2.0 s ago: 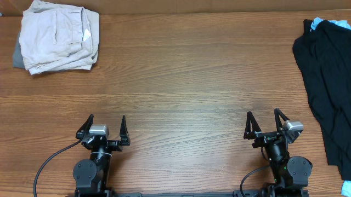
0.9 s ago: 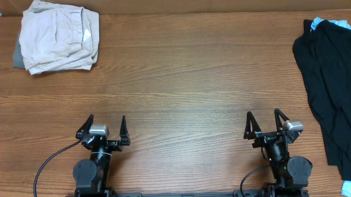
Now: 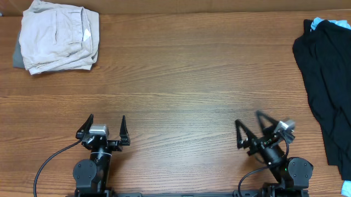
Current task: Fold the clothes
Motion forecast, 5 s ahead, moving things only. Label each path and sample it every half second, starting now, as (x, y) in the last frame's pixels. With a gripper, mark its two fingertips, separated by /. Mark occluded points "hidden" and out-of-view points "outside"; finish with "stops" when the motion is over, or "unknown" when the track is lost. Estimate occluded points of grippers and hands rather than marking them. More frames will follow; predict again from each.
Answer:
black t-shirt: (333, 85) (333, 85) (333, 85) (333, 85) (333, 85) (333, 85) (333, 85) (332, 84) (305, 80) (217, 74) (177, 77)
robot's right gripper: (236, 121)/(254, 112) (235, 129)/(241, 117) (248, 113)/(263, 100) (276, 42)/(306, 48) (295, 31)/(324, 38) (297, 55)/(320, 60) (303, 65)/(315, 68) (309, 67)/(310, 67) (270, 29)/(270, 29) (145, 55)/(149, 53) (170, 51)/(196, 48)

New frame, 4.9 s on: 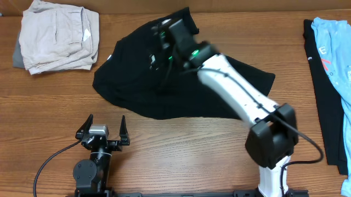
robot's left gripper: (92, 115)/(122, 116) (92, 115)/(122, 116) (90, 116)/(120, 115) (91, 114)/(120, 114) (102, 105)/(132, 113) (109, 79)/(137, 83) (145, 78)/(172, 79) (138, 94)/(161, 82) (139, 97)/(155, 89) (138, 97)/(157, 88) (140, 99)/(156, 92)
robot's right gripper: (153, 58)/(177, 52) (237, 55)/(266, 62) (241, 65)/(268, 75) stops

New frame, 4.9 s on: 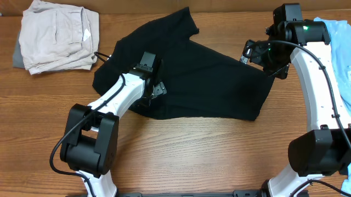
black t-shirt: (177, 77) (177, 77) (177, 77) (171, 78) (165, 80) stops
robot's left gripper: (139, 99)/(157, 91) (147, 96)/(147, 96) (142, 96)/(142, 96) (125, 99)/(125, 99) (74, 112)/(74, 111) (72, 112)/(72, 112) (74, 111)/(74, 111) (74, 111)/(74, 111) (74, 110)/(74, 110) (77, 107)/(77, 107) (79, 104)/(79, 104)
robot's right gripper: (241, 62)/(267, 73) (241, 62)/(267, 73) (241, 60)/(266, 70) (239, 76)/(266, 87) (227, 102)/(255, 108) (225, 113)/(251, 119) (230, 111)/(254, 119) (230, 112)/(246, 118) (249, 77)/(252, 79) (247, 84)/(261, 93) (233, 104)/(251, 114)

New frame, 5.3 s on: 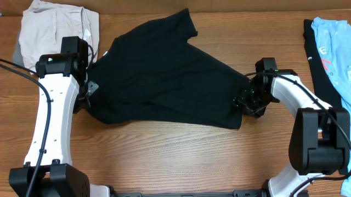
black t-shirt: (164, 80) (165, 78) (170, 74) (171, 74) (172, 74) (173, 76) (176, 79) (186, 83) (193, 87) (196, 88) (198, 87)
robot's left gripper: (79, 104)/(79, 104) (79, 103)/(79, 103) (80, 104)/(80, 104) (80, 103)/(80, 103) (81, 103)/(81, 103) (81, 103)/(81, 103) (83, 111)/(83, 111) (98, 119)/(98, 119) (102, 126)/(102, 126) (112, 123)/(112, 123) (117, 110)/(118, 110)
robot's right gripper: (232, 106)/(244, 114) (241, 92)/(241, 92) (241, 63)/(260, 76) (237, 99)/(257, 110) (230, 114)/(246, 121) (232, 116)/(240, 120) (245, 126)/(245, 126) (266, 125)/(266, 125) (278, 133)/(278, 133) (281, 130)/(281, 130) (285, 125)/(285, 125)

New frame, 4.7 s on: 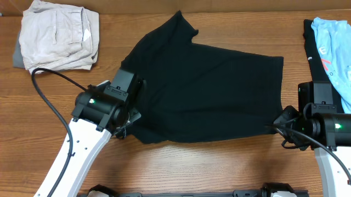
black t-shirt: (197, 88) (199, 85) (200, 83) (200, 83) (200, 83) (200, 83) (201, 82) stops
robot's left gripper: (120, 119)/(120, 119) (120, 106)/(120, 106) (130, 79)/(130, 79) (138, 76)/(138, 75) (140, 70)/(143, 68) (134, 84)/(141, 81) (132, 101)/(143, 97) (146, 102)/(163, 94) (152, 99)/(159, 95) (157, 92)/(157, 92) (161, 78)/(161, 78)
robot's right gripper: (282, 128)/(282, 128) (282, 126)/(282, 126) (275, 119)/(275, 119) (277, 111)/(277, 111) (279, 115)/(279, 115) (283, 121)/(283, 122) (286, 115)/(287, 116) (291, 117)/(291, 118) (290, 118)/(291, 119) (290, 118)/(290, 119) (287, 112)/(287, 113)

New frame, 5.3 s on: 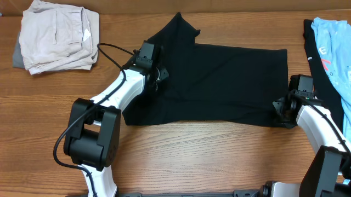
black t-shirt: (203, 80) (203, 80) (203, 80) (203, 80) (205, 82) (209, 87) (212, 91) stops
robot's left gripper: (154, 76)/(164, 70) (129, 90)/(151, 81) (139, 110)/(149, 107) (140, 105)/(141, 105) (131, 106)/(131, 106) (119, 109)/(119, 109) (117, 101)/(117, 101) (136, 101)/(152, 96) (144, 103)/(159, 101) (149, 106)/(157, 105) (152, 101)/(152, 101)
robot's right gripper: (280, 108)/(286, 119) (275, 108)/(294, 128) (265, 110)/(282, 125) (268, 118)/(271, 121) (271, 128)/(271, 128) (276, 137)/(276, 137) (282, 132)/(293, 143) (277, 127)/(296, 147) (276, 127)/(296, 147) (275, 126)/(295, 147) (280, 119)/(300, 139)

